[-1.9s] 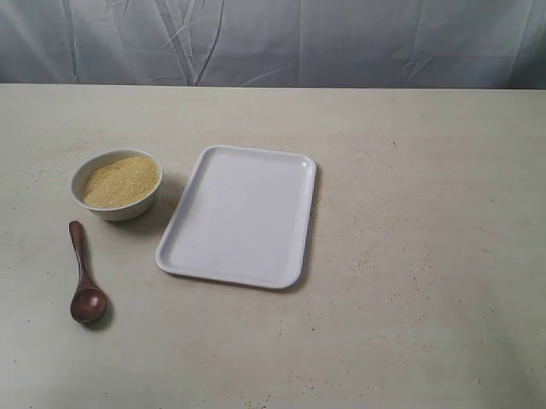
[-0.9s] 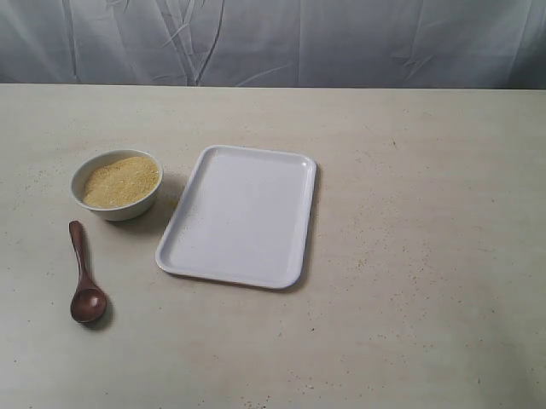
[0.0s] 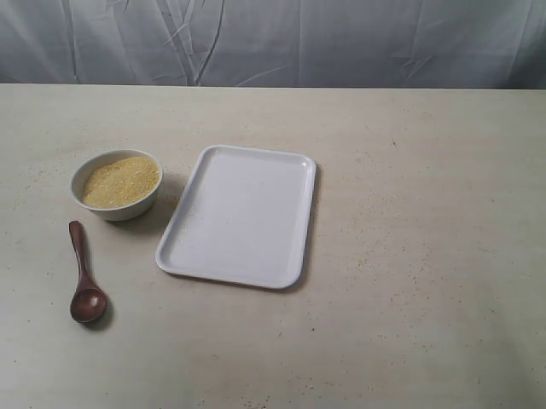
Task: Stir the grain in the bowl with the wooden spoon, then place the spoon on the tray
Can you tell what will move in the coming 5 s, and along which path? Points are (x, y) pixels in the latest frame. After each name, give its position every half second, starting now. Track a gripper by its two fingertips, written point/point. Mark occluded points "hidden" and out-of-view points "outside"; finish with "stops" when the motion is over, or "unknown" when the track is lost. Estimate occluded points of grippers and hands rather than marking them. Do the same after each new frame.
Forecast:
dark wooden spoon: (86, 276) (86, 276) (86, 276) (86, 276) (86, 276) (86, 276) (85, 276) (84, 276) (84, 276) (84, 276) (66, 283)
robot's left gripper: outside outside (5, 221)/(49, 203) (37, 247)/(79, 230) (41, 246)/(84, 232) (39, 245)/(79, 235) (33, 243)/(74, 237) (33, 242)/(71, 238) (42, 241)/(60, 239) (33, 239)/(75, 231) (48, 241)/(71, 236)

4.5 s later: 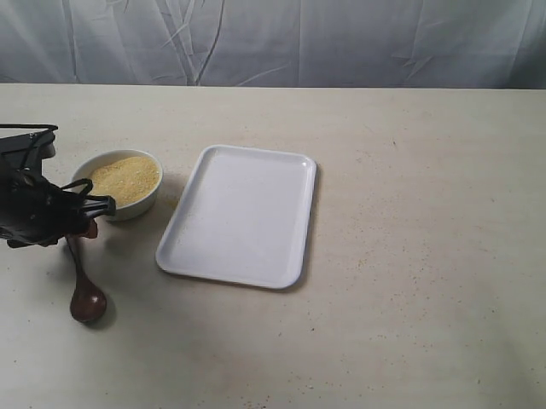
dark wooden spoon: (84, 276) (66, 283) (57, 206) (67, 177) (86, 171) (100, 172) stops
robot's left gripper: (33, 239)/(75, 231) (48, 241)/(71, 236) (33, 195)/(48, 192) (2, 136)/(7, 122) (26, 158)/(29, 144) (35, 157)/(38, 145) (38, 165)/(51, 136) outside/(1, 142) outside outside outside

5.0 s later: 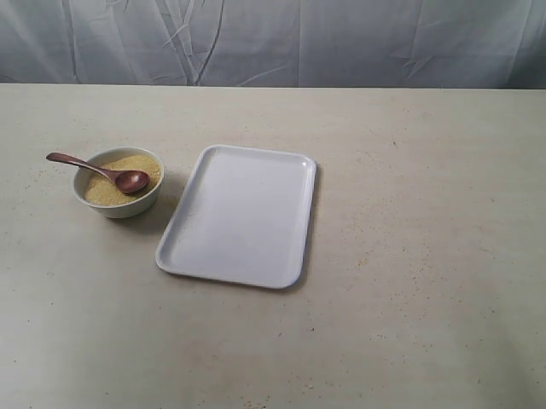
dark wooden spoon: (102, 173) (102, 173) (102, 173) (102, 173) (102, 173) (102, 173) (102, 173) (102, 173) (101, 173) (98, 160) (87, 110)
robot's left gripper: outside (10, 139)/(11, 139) (28, 109)/(28, 109) outside (1, 149)/(1, 149) outside (21, 149)/(23, 133) (47, 171)/(45, 136) (50, 148)/(49, 132) (48, 131)/(46, 124) (19, 37)/(21, 33)

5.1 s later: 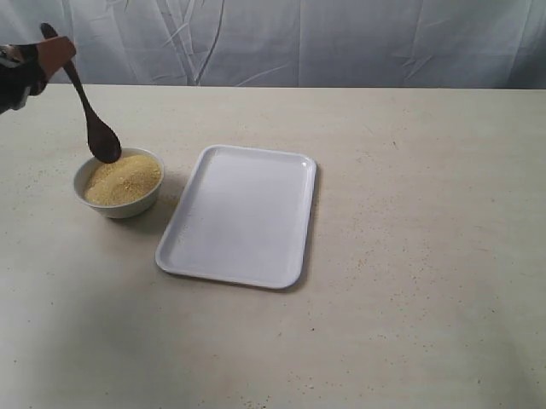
dark wooden spoon: (84, 98) (99, 101) (108, 143) (97, 121) (98, 135) (93, 137) (88, 127) (88, 133) (90, 133) (90, 109) (146, 98)
robot's left gripper: (32, 31)/(36, 29) (60, 35)/(65, 35) (78, 82)/(83, 83) (66, 60)/(71, 61) (84, 95)/(88, 95) (53, 56)/(58, 55) (67, 88)/(71, 87) (42, 50)/(46, 48) (63, 94)/(67, 91) (59, 47)/(63, 45) (80, 27)/(85, 27)

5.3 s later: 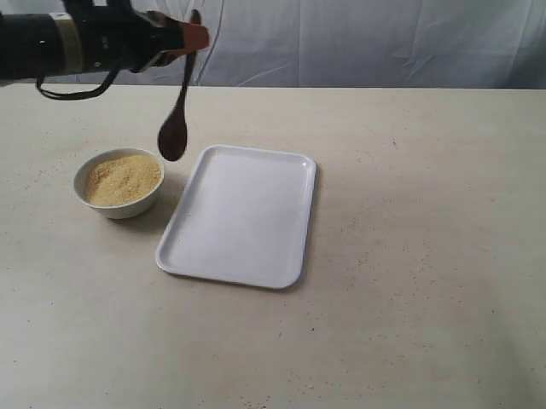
dark wooden spoon: (180, 92) (263, 207) (258, 217) stops
robot's left gripper: (179, 19)/(183, 18) (268, 152)/(273, 148) (243, 176)/(272, 167) (248, 162)/(277, 154) (203, 37)/(203, 37) outside outside outside outside outside outside

